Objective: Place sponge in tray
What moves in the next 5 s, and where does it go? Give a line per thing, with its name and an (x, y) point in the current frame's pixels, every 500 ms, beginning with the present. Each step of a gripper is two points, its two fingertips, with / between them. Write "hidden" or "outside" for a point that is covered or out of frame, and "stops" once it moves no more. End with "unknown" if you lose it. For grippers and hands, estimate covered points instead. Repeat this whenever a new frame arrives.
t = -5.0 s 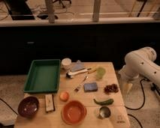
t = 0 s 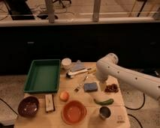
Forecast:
robot gripper: (102, 91)/(95, 77) (102, 91)/(95, 78) (102, 91)/(94, 78) (101, 92)/(94, 78) (101, 92)/(93, 79) (101, 92)/(93, 79) (100, 93)/(92, 80) (100, 93)/(92, 80) (99, 93)/(91, 80) stops

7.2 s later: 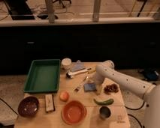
blue-gray sponge: (90, 87) (90, 86) (90, 85) (89, 84) (89, 82) (88, 81) (88, 80) (87, 80) (87, 80) stops
robot gripper: (98, 94)/(90, 82) (97, 93)/(90, 81) (97, 91)/(90, 80) (96, 89)/(89, 79) (95, 88)/(89, 78) (94, 86)/(89, 78) (93, 84)/(89, 77) (92, 83)/(88, 76) (91, 82)/(87, 76) (90, 80)/(87, 76) (88, 79)/(86, 75)

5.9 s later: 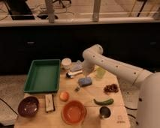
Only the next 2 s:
robot gripper: (86, 77)/(85, 75) (87, 77)/(85, 75) (88, 78)/(87, 76) (90, 79)/(86, 76) (91, 80)/(85, 75)

